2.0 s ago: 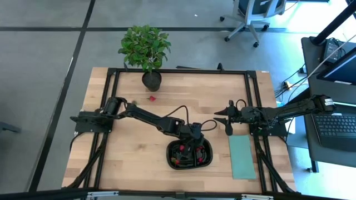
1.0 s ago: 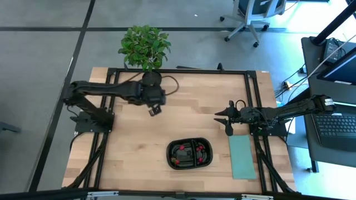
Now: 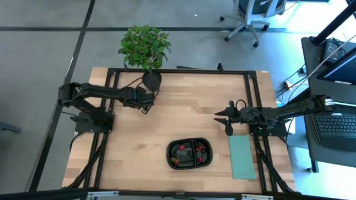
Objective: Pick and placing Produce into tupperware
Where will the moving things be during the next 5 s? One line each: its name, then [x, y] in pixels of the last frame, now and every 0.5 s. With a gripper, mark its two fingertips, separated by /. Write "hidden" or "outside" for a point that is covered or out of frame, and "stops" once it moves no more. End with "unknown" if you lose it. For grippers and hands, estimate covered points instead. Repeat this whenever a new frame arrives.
robot's left gripper: [136, 100]/[138, 102] [135, 102]/[137, 104] [136, 103]/[136, 103] [140, 114]/[140, 114] [164, 132]/[164, 132] [182, 144]/[182, 144] [185, 152]/[185, 152] stops

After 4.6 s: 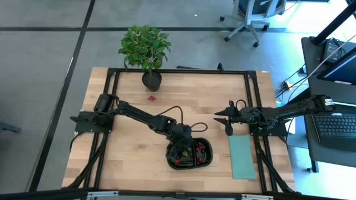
robot's left gripper: [184, 151]/[184, 151] [185, 150]/[185, 150] [185, 147]/[183, 152] [170, 130]/[170, 135] [164, 104]/[165, 109] [154, 97]/[157, 100] [147, 96]/[150, 98] [142, 97]/[146, 98] [145, 97]/[148, 98] stops

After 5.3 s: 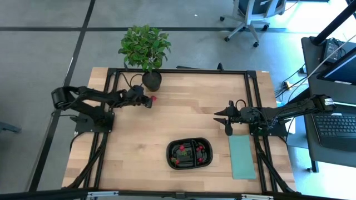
red strawberry: [153, 98] [154, 99] [155, 99] [156, 99] [166, 101] [174, 106] hidden hidden hidden hidden hidden
robot's left gripper: [148, 99]/[151, 100] [149, 98]/[152, 100] [150, 99]/[151, 99] [152, 100]/[153, 100] [163, 100]/[163, 100] [170, 102]/[170, 103] [178, 128]/[178, 128] [177, 146]/[177, 146] [179, 148]/[179, 148] stops

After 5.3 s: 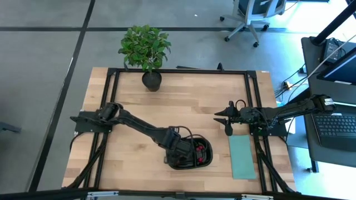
robot's left gripper: [175, 144]/[175, 148] [174, 110]/[175, 115] [155, 96]/[157, 100] [143, 91]/[145, 95] [139, 92]/[141, 95] [134, 92]/[137, 95] stops
robot's right gripper: [214, 119]/[214, 115] [213, 118]/[213, 113] [213, 104]/[215, 100] [217, 93]/[219, 89] [221, 91]/[223, 87] [226, 92]/[228, 88] stops

